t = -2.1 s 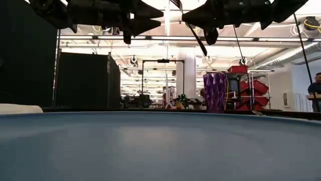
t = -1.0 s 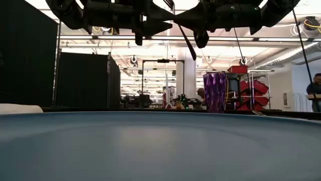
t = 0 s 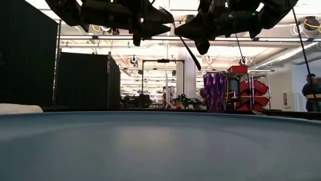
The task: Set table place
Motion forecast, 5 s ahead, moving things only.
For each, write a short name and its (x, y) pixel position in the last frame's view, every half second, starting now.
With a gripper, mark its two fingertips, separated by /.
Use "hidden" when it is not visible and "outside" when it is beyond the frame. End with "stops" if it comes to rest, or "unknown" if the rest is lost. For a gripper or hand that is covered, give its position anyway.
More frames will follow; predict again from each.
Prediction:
black fork: (181, 37) (180, 34) (179, 32) (179, 31) (179, 31) (179, 31) (179, 31) (178, 31) (171, 30) (143, 30) (67, 33)
left gripper: (174, 20)/(171, 29) (174, 20)/(170, 29) (174, 19)/(170, 28) (178, 18)/(174, 27) (181, 18)/(177, 27) (181, 16)/(177, 25) (180, 15)/(176, 23) (178, 18)/(177, 21) (170, 19)/(169, 21) (145, 17)/(144, 19) (70, 26)/(71, 28)
right gripper: (174, 30)/(175, 33) (174, 27)/(174, 30) (173, 25)/(174, 27) (173, 23)/(174, 26) (174, 23)/(174, 26) (173, 23)/(174, 26) (173, 24)/(173, 26) (173, 24)/(173, 26) (175, 29)/(174, 33) (179, 44)/(179, 48) (181, 51)/(181, 55)

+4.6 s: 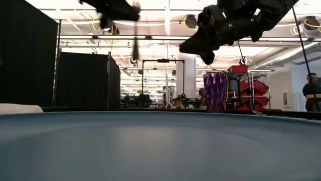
black fork: (136, 30) (50, 34) hidden hidden hidden (3, 97) (2, 96) (5, 103) (8, 108) stops
left gripper: (139, 17)/(138, 18) (52, 28)/(54, 30) outside outside outside outside outside outside outside outside outside
right gripper: (180, 47)/(180, 51) (181, 52)/(182, 56) (182, 53)/(182, 58) (181, 52)/(182, 57) stops

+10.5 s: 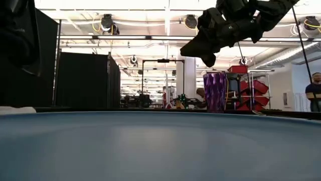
left gripper: outside outside outside outside (37, 59)/(40, 59) (98, 34)/(99, 35) (159, 9)/(157, 11) (155, 29)/(153, 33) (152, 23)/(151, 28) (153, 28)/(152, 33) (154, 28)/(153, 33)
right gripper: (180, 50)/(181, 55) (180, 49)/(181, 54) (180, 49)/(181, 54) (180, 49)/(181, 54) (180, 49)/(181, 54) (207, 47)/(209, 51) (235, 46)/(236, 48) (260, 87)/(258, 86) (271, 101)/(267, 100) (274, 109)/(270, 109) (271, 114)/(267, 113)

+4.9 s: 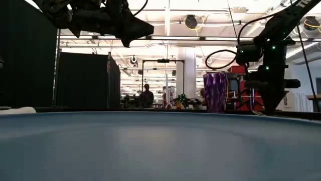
right gripper: (271, 114)/(266, 113) (274, 115)/(269, 114) (276, 116)/(272, 115) (278, 117)/(275, 116) (283, 118)/(279, 118) outside outside outside outside outside outside

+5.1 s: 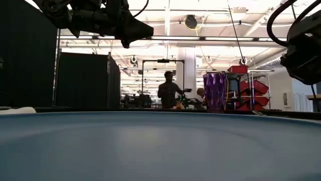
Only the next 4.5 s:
right gripper: outside outside outside outside outside outside (320, 122)/(319, 121) (316, 123)/(312, 121) (312, 123)/(305, 122) (309, 124)/(300, 122)

